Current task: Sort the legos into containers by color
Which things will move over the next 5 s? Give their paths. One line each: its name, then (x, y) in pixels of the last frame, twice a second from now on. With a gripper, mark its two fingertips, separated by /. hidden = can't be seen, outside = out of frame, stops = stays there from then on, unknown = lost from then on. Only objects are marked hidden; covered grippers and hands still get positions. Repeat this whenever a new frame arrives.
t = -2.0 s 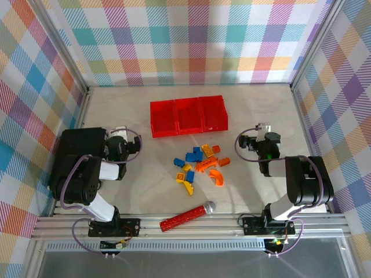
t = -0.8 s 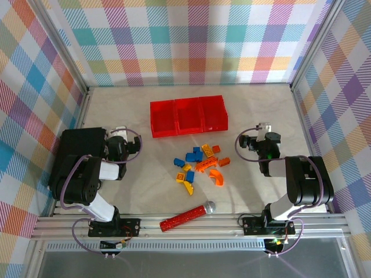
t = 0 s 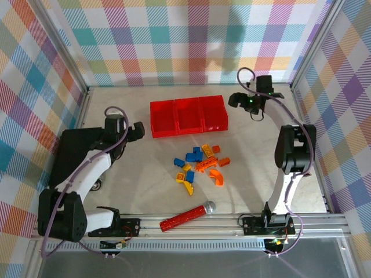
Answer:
red three-compartment bin: (189, 116) (189, 116) (189, 116) (191, 117) (197, 125) (199, 126) stops
robot's left gripper: (119, 131)/(139, 126) (119, 146)/(138, 139) (122, 150)/(140, 143) (124, 151)/(143, 144) (127, 152)/(146, 146) (131, 153)/(150, 148) (131, 152)/(151, 148) (129, 152)/(149, 148) stops
robot's right gripper: (230, 103)/(244, 107) (216, 107)/(229, 107) (222, 113)/(229, 112) (225, 120)/(229, 119) (232, 126)/(235, 126) (235, 133)/(241, 133) (236, 130)/(251, 132) (226, 156)/(239, 166) (228, 155)/(237, 166) (224, 158)/(232, 168) (222, 161)/(229, 168)

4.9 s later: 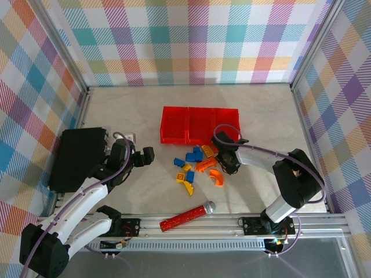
robot's left gripper: (129, 153)/(149, 150) (129, 153)/(149, 150) (128, 153)/(149, 151) (126, 154)/(147, 151) (125, 155)/(146, 152) (123, 156)/(143, 153) (122, 159)/(142, 155) (123, 160)/(142, 156) stops
robot's right gripper: (222, 160)/(229, 168) (224, 161)/(229, 165) (227, 146)/(231, 149) (224, 119)/(228, 120) (220, 124)/(224, 124) (218, 125)/(227, 126) (212, 149)/(225, 149) (220, 174)/(229, 174) (221, 177)/(226, 176) (221, 176)/(223, 176) (222, 174)/(222, 174)

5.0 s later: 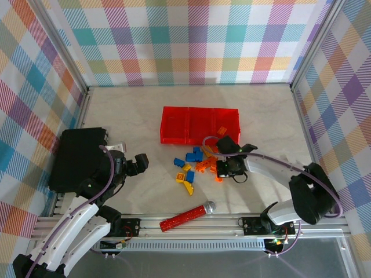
orange arch brick: (217, 173) (220, 141) (222, 129) (224, 122) (227, 123) stops
long orange lego piece: (206, 164) (206, 164) (206, 164) (206, 164) (206, 164) (206, 164) (206, 164) (206, 164) (206, 164) (206, 165) (213, 154)
robot's left gripper: (124, 162)/(144, 157) (124, 163)/(144, 158) (122, 164)/(142, 159) (122, 165)/(141, 160) (125, 166)/(144, 161) (130, 165)/(149, 161) (131, 166)/(149, 162) (130, 166)/(148, 162) stops
robot's right gripper: (222, 173)/(222, 173) (226, 143)/(226, 143) (231, 123)/(231, 123) (227, 125)/(229, 125) (225, 125)/(233, 126) (218, 156)/(230, 163) (209, 158)/(220, 167) (203, 159)/(214, 168) (202, 160)/(212, 168) (205, 162)/(213, 168) (213, 156)/(219, 159)

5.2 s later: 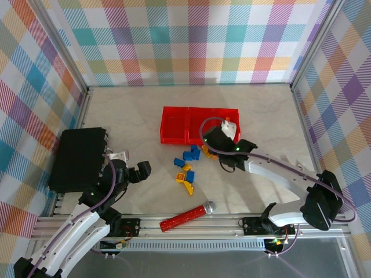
long orange lego piece: (218, 147) (227, 116) (226, 121) (226, 127) (227, 129) hidden (227, 129) stops
robot's left gripper: (128, 168)/(147, 164) (127, 167)/(146, 163) (130, 167)/(149, 164) (134, 169)/(153, 167) (139, 169)/(159, 168) (143, 170)/(162, 171) (141, 169)/(161, 169) (139, 170)/(159, 169) stops
robot's right gripper: (216, 142)/(222, 143) (223, 113)/(229, 113) (221, 120)/(227, 118) (218, 122)/(228, 121) (213, 143)/(224, 143) (208, 157)/(220, 157) (204, 153)/(216, 151) (203, 154)/(214, 152) (202, 154)/(212, 152) stops

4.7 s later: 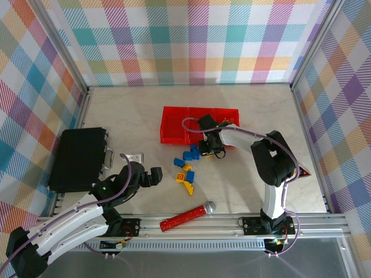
yellow rectangular brick: (208, 151) (208, 151) (208, 154) (202, 136) (199, 127) stops
robot's right gripper: (204, 153)/(210, 152) (204, 153)/(209, 152) (206, 156)/(211, 155) (199, 136)/(204, 135) (197, 126)/(202, 125) (195, 129)/(204, 127) (202, 130)/(212, 129) (218, 156)/(228, 157) (220, 151)/(231, 152) (217, 145)/(229, 147) (215, 140)/(226, 141)

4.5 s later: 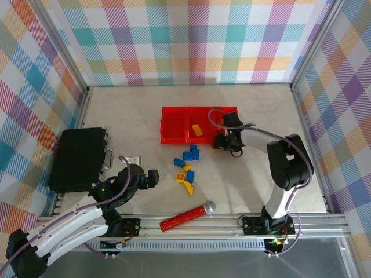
small orange square brick: (217, 146) (216, 146) (216, 145) (215, 145) (214, 145) (216, 147) hidden hidden (219, 123) (219, 127) (219, 127)
robot's left gripper: (134, 173)/(154, 172) (134, 173)/(154, 172) (134, 173)/(154, 172) (134, 172)/(154, 171) (134, 172)/(154, 171) (134, 172)/(154, 171) (134, 172)/(154, 171) (134, 171)/(154, 171) (135, 171)/(155, 171) (151, 173)/(171, 176) (169, 173)/(190, 179)
robot's right gripper: (217, 146)/(229, 147) (215, 140)/(226, 141) (210, 143)/(222, 144) (209, 144)/(221, 144) (211, 144)/(220, 143) (213, 146)/(219, 145) (218, 123)/(224, 123) (221, 112)/(227, 112) (215, 115)/(227, 114) (220, 131)/(233, 133) (224, 150)/(238, 152)

